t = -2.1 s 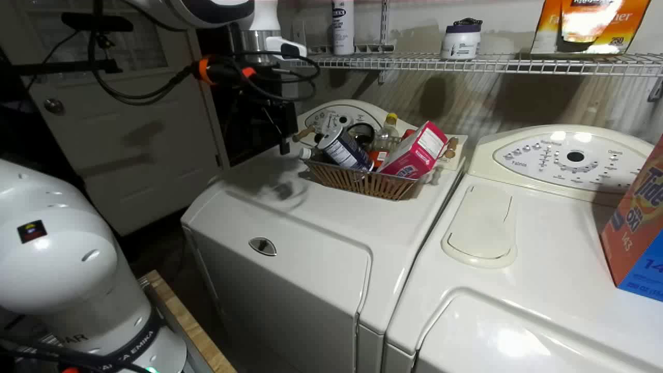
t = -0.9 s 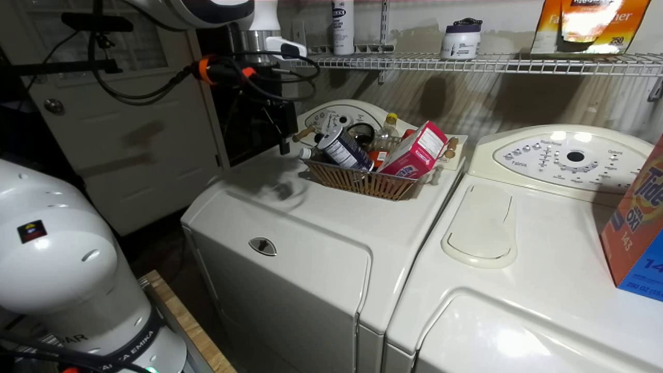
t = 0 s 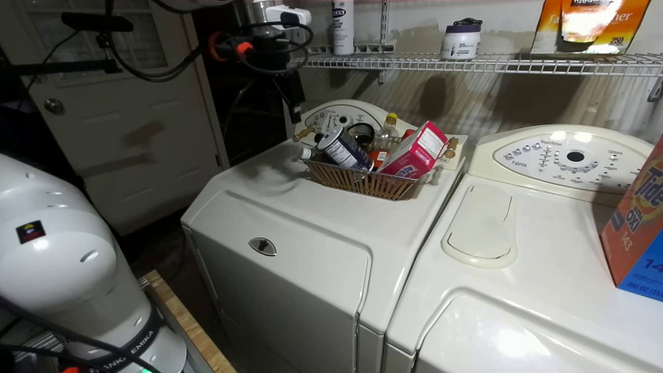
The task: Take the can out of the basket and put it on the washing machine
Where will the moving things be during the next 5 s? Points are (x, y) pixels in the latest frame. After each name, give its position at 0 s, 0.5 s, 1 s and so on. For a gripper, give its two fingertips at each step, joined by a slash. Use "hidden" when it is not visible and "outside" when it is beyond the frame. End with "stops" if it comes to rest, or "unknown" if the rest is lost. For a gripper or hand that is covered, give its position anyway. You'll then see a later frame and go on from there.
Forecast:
dark blue salt can: (345, 151) (345, 151) (345, 151) (345, 151) (345, 151) (345, 151) (345, 152) (345, 153) (346, 153) (342, 142) (322, 117)
gripper: (298, 122)/(278, 114) (314, 120)/(303, 111) (331, 124)/(324, 117) (340, 125)/(332, 120) (346, 128)/(338, 123) (346, 132)/(339, 128) (343, 138)/(337, 135) (339, 142)/(332, 139) (340, 142)/(333, 140) (339, 128)/(332, 127) (324, 96)/(314, 98)

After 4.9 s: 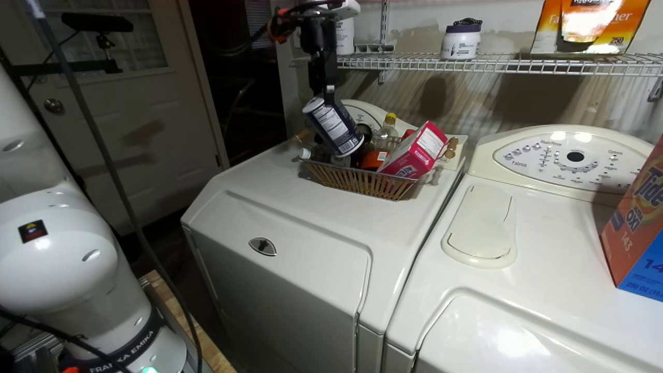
dark blue salt can: (333, 125) (295, 92) (268, 83) (243, 75) (241, 79) (253, 96) (269, 110) (278, 119) (282, 127) (285, 132) (285, 134)
gripper: (330, 105)/(321, 107) (300, 69)/(285, 72) (255, 49)/(234, 54) (250, 50)/(229, 55) (251, 55)/(227, 59) (263, 76)/(237, 84) (280, 89)/(256, 100) (287, 99)/(268, 109) (288, 108)/(273, 116) stops

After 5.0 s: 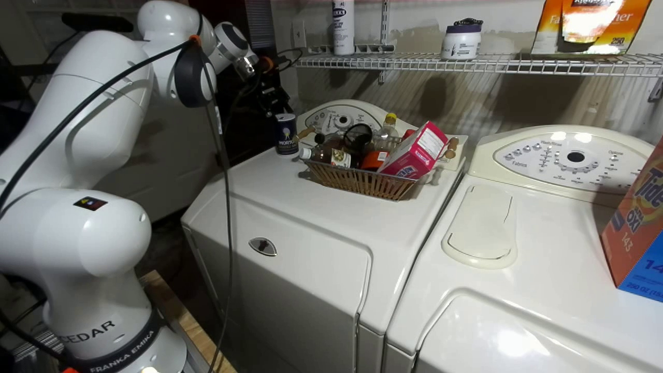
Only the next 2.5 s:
gripper: (291, 112)/(276, 120) (279, 97)/(258, 101) (286, 71)/(258, 70) (297, 59)/(265, 57) (330, 57)/(300, 60) (356, 64)/(327, 72)

